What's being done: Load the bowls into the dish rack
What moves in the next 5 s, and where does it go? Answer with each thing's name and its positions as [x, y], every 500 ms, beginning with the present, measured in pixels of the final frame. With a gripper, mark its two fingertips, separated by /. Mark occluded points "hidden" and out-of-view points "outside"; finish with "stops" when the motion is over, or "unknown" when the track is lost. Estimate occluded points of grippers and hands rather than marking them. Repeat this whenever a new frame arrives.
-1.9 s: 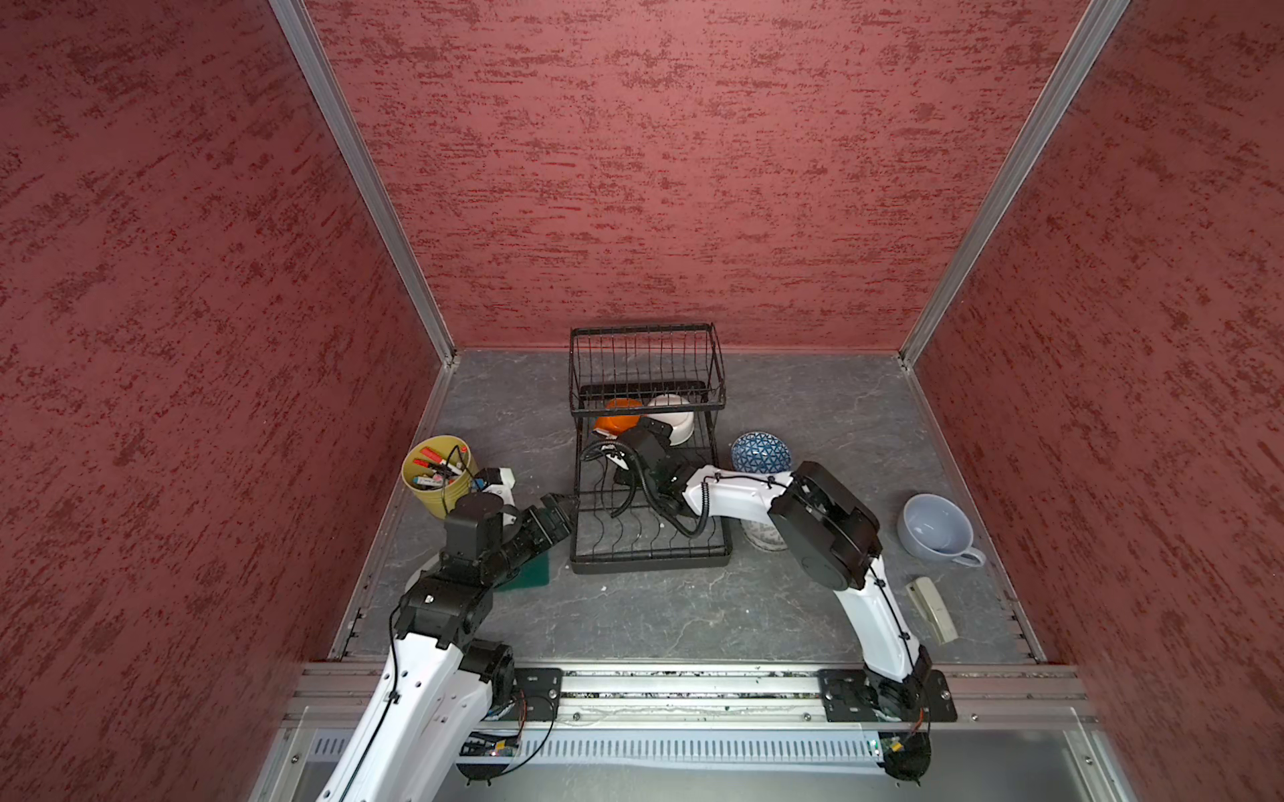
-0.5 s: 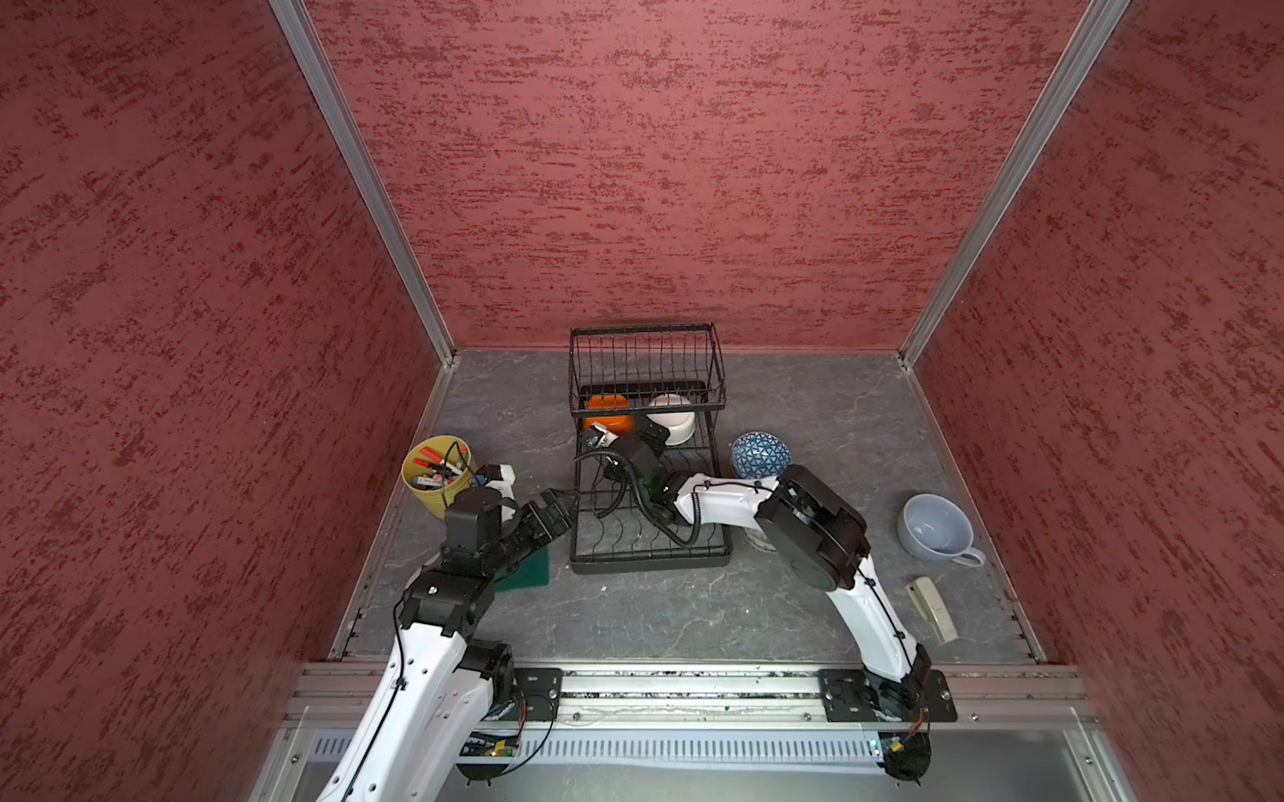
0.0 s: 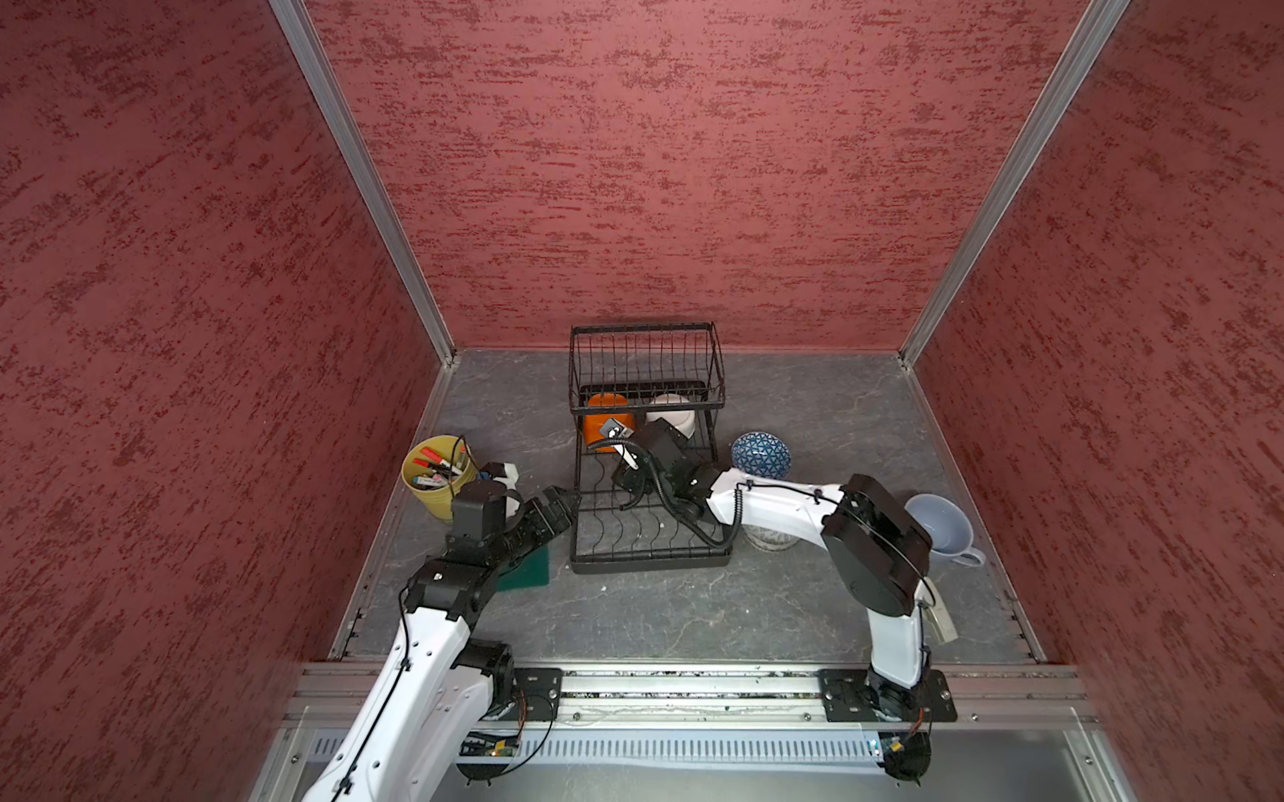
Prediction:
robot's left gripper: [544, 521]/[579, 496] [544, 515]/[579, 490] [572, 510]/[612, 491] [609, 513]/[653, 501] [664, 512]/[710, 510] [711, 510]/[748, 513] [736, 517]/[762, 522] [740, 523]/[759, 528] stops
robot's right gripper: [624, 461]/[655, 425] [638, 501]/[670, 466] [650, 491]/[689, 467] [719, 491]/[762, 486] [770, 490]/[812, 495] [794, 495]/[835, 503] [807, 492]/[848, 501] stops

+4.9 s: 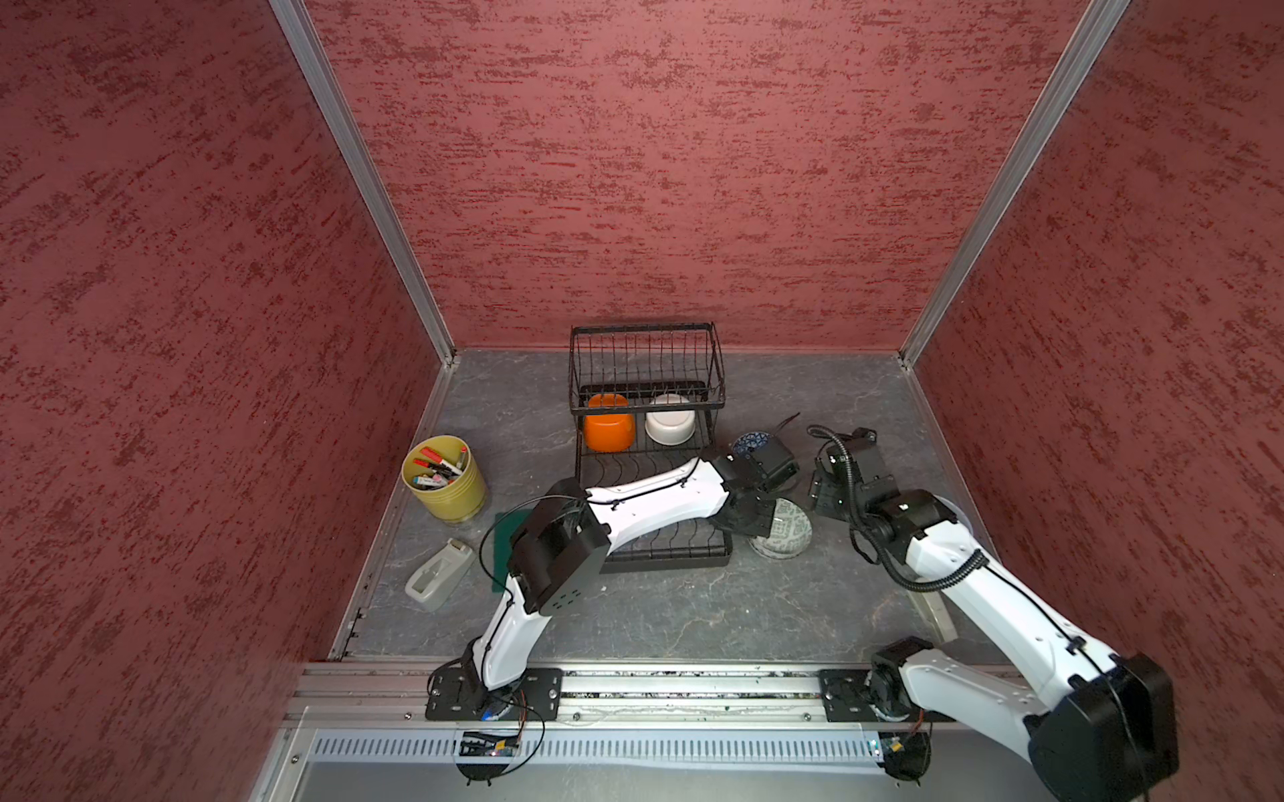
pale green patterned bowl: [780, 527] [784, 537] [790, 535] [795, 532] [792, 523] [787, 518] [783, 514] [779, 507] [777, 505] [775, 504] [766, 493]
robot's left gripper: [746, 527]/[753, 528] [755, 522]/[756, 523] [760, 520]/[761, 521] [767, 514]/[768, 514] [759, 508]/[760, 508] [755, 502]/[756, 502] [751, 500]/[752, 500] [750, 494]/[750, 494] [748, 492]/[748, 492] [746, 489]/[746, 489] [729, 485]/[749, 488]
robot's right gripper: [814, 486]/[854, 495] [811, 485]/[851, 494] [808, 482]/[847, 491] [806, 480]/[844, 489] [801, 471]/[838, 481] [798, 483]/[833, 491] [797, 493]/[825, 498] [792, 503]/[815, 507] [795, 504]/[807, 506] [797, 507]/[799, 507] [793, 497]/[795, 497]

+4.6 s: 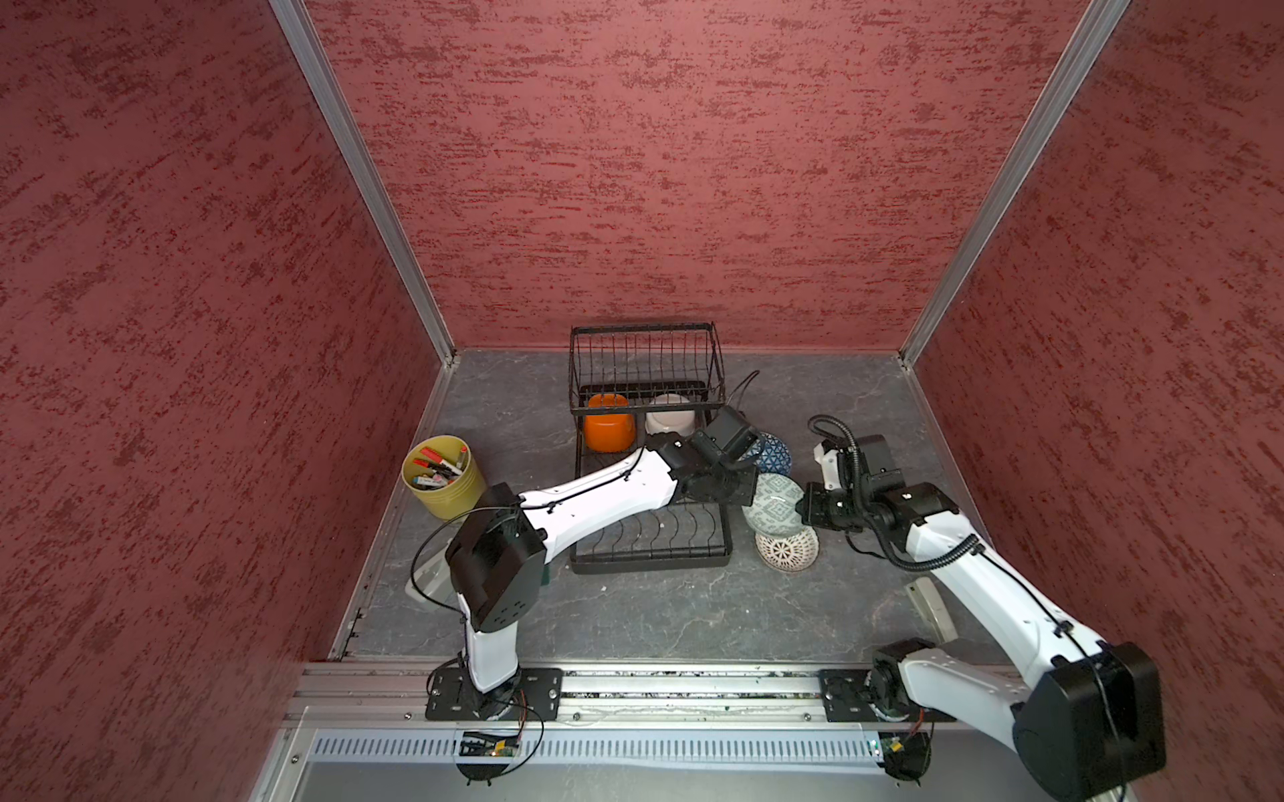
pale green patterned bowl: [774, 503] [764, 490] [742, 482] [714, 477] [695, 477] hidden hidden hidden hidden [682, 452] [684, 448]
robot's left gripper: [745, 489]/[746, 489] [721, 482]/[751, 486] [666, 476]/[716, 477] [595, 478]/[643, 468] [571, 489]/[618, 473] [565, 495]/[611, 477] [559, 498]/[604, 479] [554, 500]/[599, 479] [553, 500]/[597, 479] [555, 514]/[599, 493] [561, 522]/[603, 501]
robot's right gripper: [796, 507]/[799, 507] [791, 492]/[792, 492] [771, 481]/[773, 481] [741, 471]/[743, 470] [724, 470]/[726, 469] [709, 461]/[711, 460] [709, 457]/[711, 456] [703, 442]/[704, 441] stops

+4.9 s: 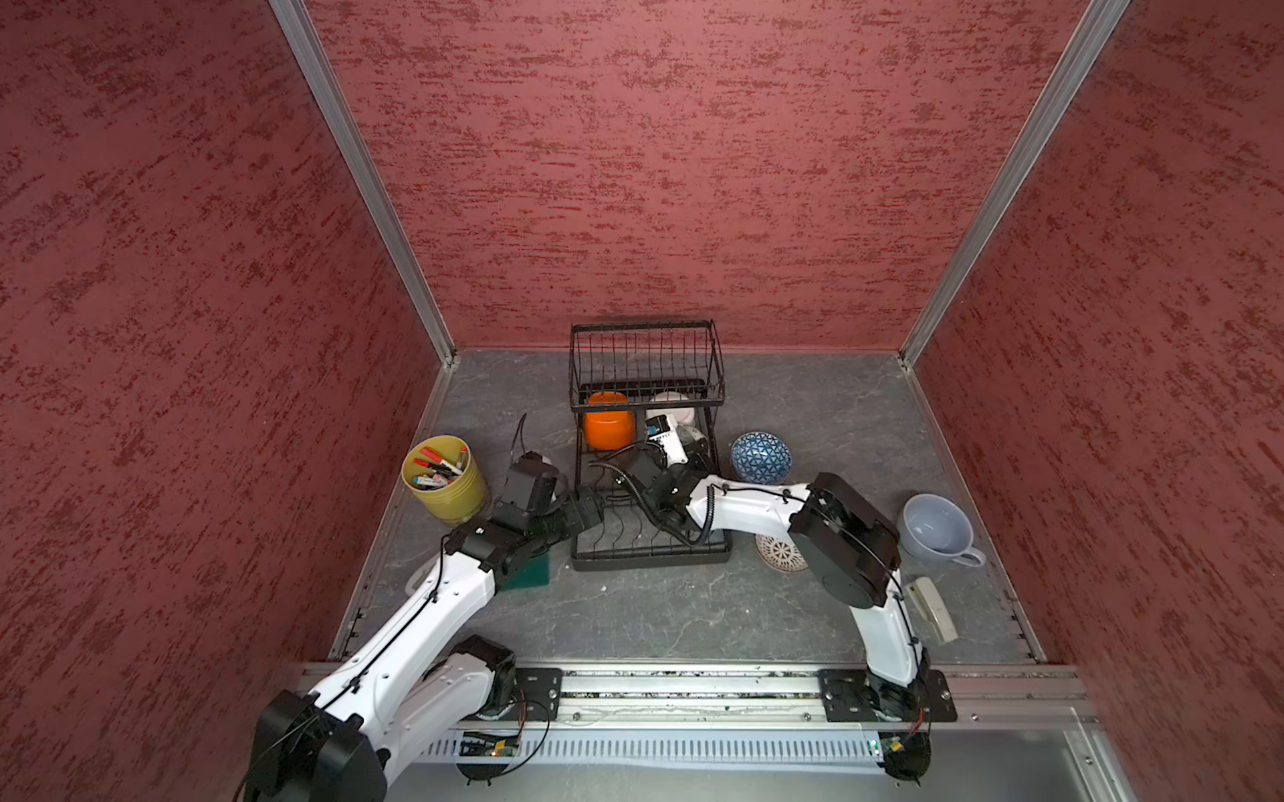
robot's left gripper: [559, 522]/[602, 501] [563, 525]/[604, 504] [563, 525]/[604, 504] [563, 524]/[604, 503] [562, 523]/[603, 502] [571, 538]/[613, 518] [583, 545]/[626, 526] [595, 552]/[640, 536] stops

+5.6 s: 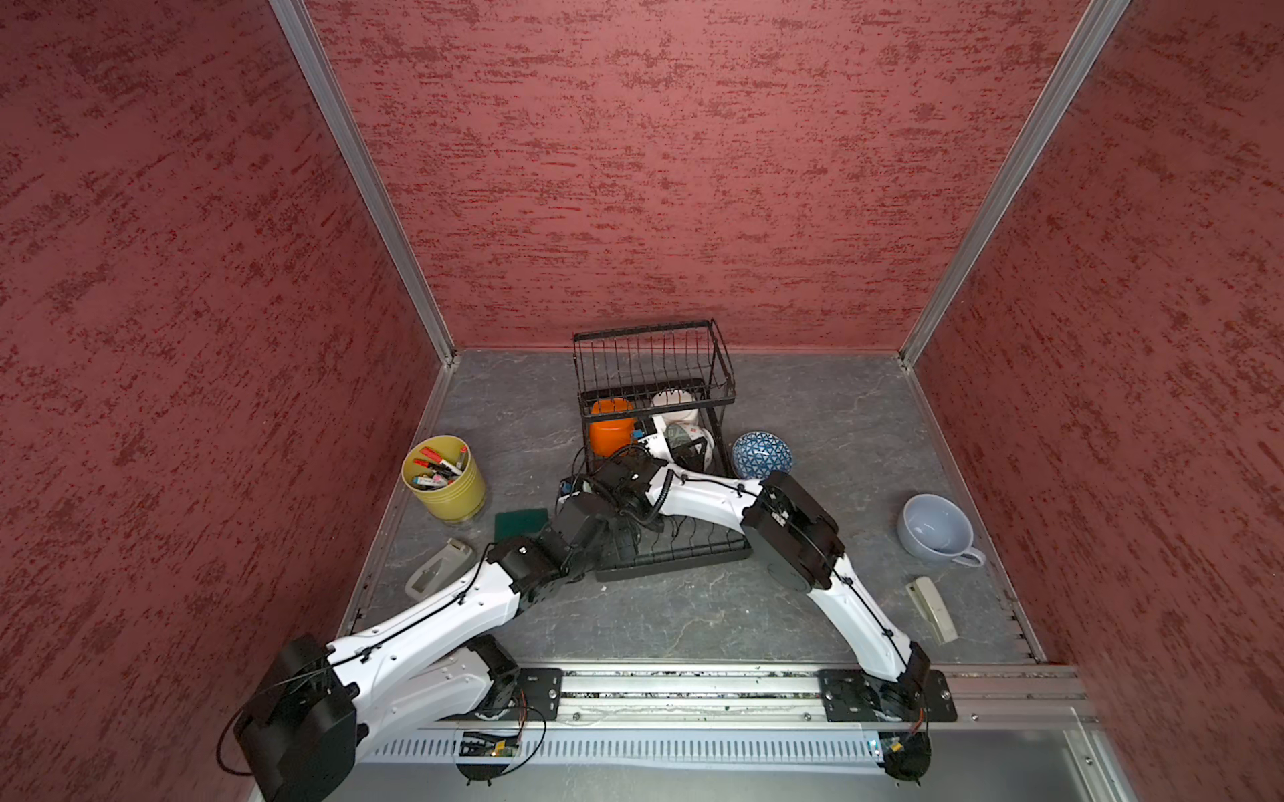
robot's left gripper: [589, 545]/[635, 531] [587, 547]/[633, 533] [587, 547]/[633, 533] [587, 545]/[633, 531] [585, 534]/[630, 520] [582, 528]/[627, 512] [587, 523]/[633, 509] [589, 525]/[635, 512] [574, 520]/[622, 506] [563, 520]/[610, 504] [569, 525]/[608, 514]
robot's right gripper: [702, 442]/[703, 442] [698, 449]/[704, 447] [689, 458]/[705, 451] [678, 464]/[710, 449] [673, 465]/[714, 450] [671, 478]/[715, 462] [687, 470]/[736, 459] [730, 476]/[779, 477] [786, 502]/[823, 513] [794, 527]/[825, 539] [799, 536]/[821, 546]

